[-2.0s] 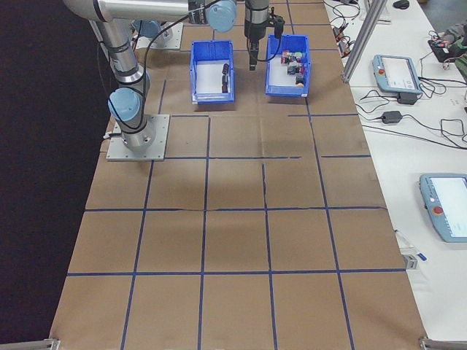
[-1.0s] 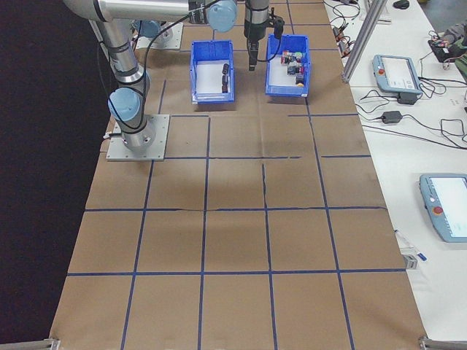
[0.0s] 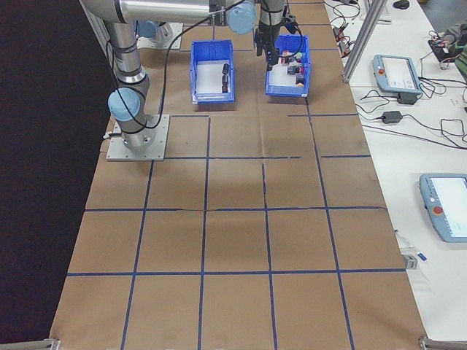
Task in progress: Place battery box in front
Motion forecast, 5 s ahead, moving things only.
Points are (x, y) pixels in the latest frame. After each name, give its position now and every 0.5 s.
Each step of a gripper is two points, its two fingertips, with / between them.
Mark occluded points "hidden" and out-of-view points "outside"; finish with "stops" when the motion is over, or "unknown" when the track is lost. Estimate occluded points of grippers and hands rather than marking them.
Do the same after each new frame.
blue bin with black batteries: (212, 71) (212, 71) (212, 71) (212, 71) (212, 71) (212, 71) (212, 71) (211, 71) (214, 66) (217, 60) (239, 51)
blue bin with colored push buttons: (287, 66) (287, 66) (287, 66) (287, 66) (287, 66) (288, 65) (291, 64) (293, 62) (295, 79) (296, 96) (283, 110)
right gripper: (270, 67)/(259, 56) (282, 52)/(260, 47) (284, 48)/(262, 45) (285, 45)/(263, 45) (284, 50)/(263, 50) (281, 55)/(266, 55) (279, 54)/(271, 54) (279, 50)/(274, 50) (278, 65)/(274, 65) (278, 81)/(273, 81) (261, 96)/(256, 96)
left gripper: outside outside outside (180, 53)/(199, 53) (180, 55)/(200, 55) (181, 58)/(200, 59) (184, 60)/(199, 61) (189, 60)/(195, 60) outside outside outside

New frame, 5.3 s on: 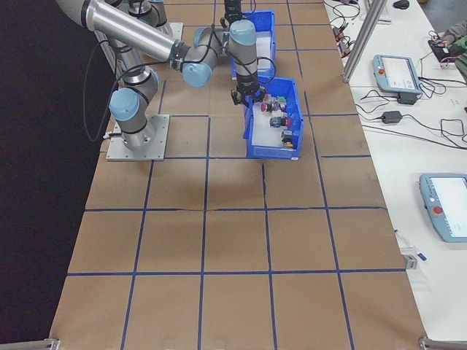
blue bin with black batteries: (253, 45) (272, 50) (291, 55) (291, 59) (291, 64) (291, 68) stops
blue bin with colored push buttons: (274, 119) (268, 119) (263, 119) (260, 120) (256, 121) (252, 122) (245, 118) (238, 112) (232, 98) (229, 88) (230, 83)
right gripper: (250, 106)/(245, 106) (244, 107)/(240, 107) (239, 108)/(235, 108) (236, 109)/(231, 109) (232, 110)/(228, 110) (229, 111)/(224, 111) (222, 107)/(217, 107) (216, 101)/(211, 101) (212, 86)/(207, 86) (210, 77)/(205, 77) (211, 72)/(206, 73)
left gripper: (231, 31)/(235, 31) (249, 37)/(254, 37) (267, 44)/(272, 44) (269, 44)/(278, 44) (270, 43)/(283, 43) (271, 43)/(289, 43) (266, 28)/(284, 30) (262, 17)/(279, 20) outside outside outside

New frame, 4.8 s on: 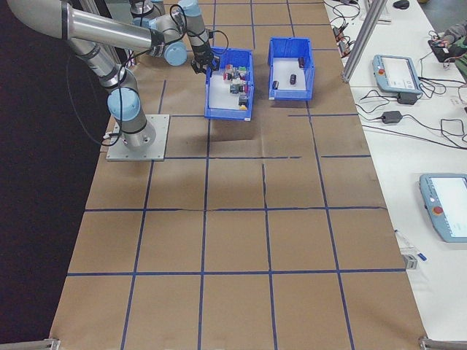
right gripper: (209, 74)/(205, 74) (212, 70)/(208, 70) (216, 66)/(209, 67) (219, 64)/(207, 66) (223, 62)/(205, 65) (231, 60)/(210, 62) (240, 60)/(221, 59) (245, 63)/(233, 60) (250, 67)/(244, 61) (253, 69)/(253, 62) (253, 69)/(253, 63)

